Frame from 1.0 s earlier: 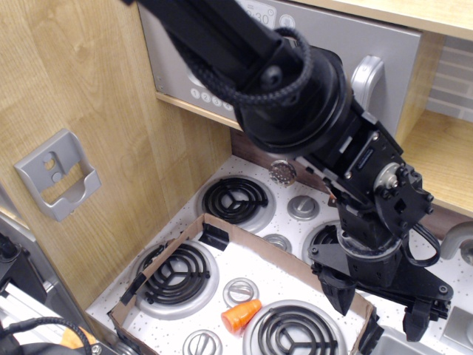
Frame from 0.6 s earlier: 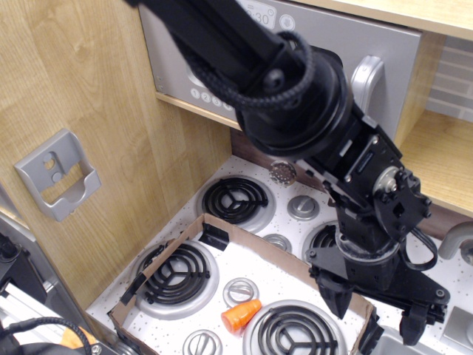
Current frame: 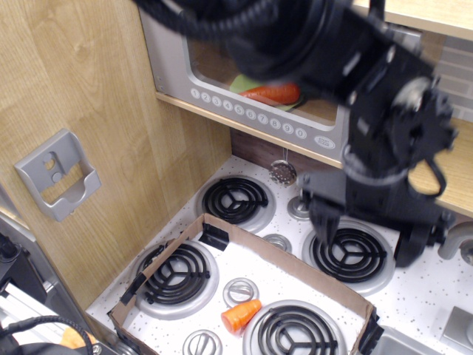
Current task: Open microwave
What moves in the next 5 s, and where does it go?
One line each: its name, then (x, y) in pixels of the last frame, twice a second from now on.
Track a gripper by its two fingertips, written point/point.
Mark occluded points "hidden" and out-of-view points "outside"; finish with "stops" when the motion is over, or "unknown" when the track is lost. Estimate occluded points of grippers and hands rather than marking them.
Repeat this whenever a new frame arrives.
gray microwave door: (271, 68) (271, 68) (271, 68) (271, 68) (271, 68) (266, 73) (260, 79) stops
black two-finger gripper: (326, 245)/(403, 266) (320, 150)/(387, 171) (314, 126)/(375, 147) (329, 120)/(381, 140) (333, 122)/(359, 131) (321, 136)/(350, 145) (299, 167)/(340, 179) (369, 211)/(406, 228) (439, 255)/(472, 277) (450, 195)/(469, 226) (422, 162)/(450, 209)

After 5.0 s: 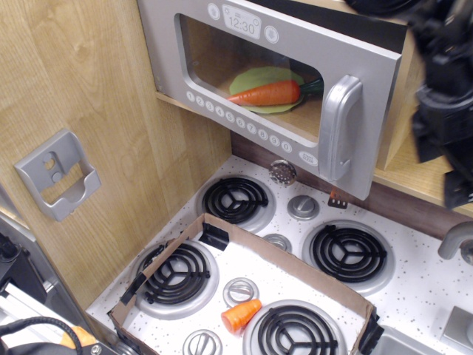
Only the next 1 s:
gray microwave door: (260, 79) (247, 88) (194, 112)
black two-finger gripper: (422, 162)/(450, 209) (366, 178)/(398, 225) (264, 188)/(302, 229)

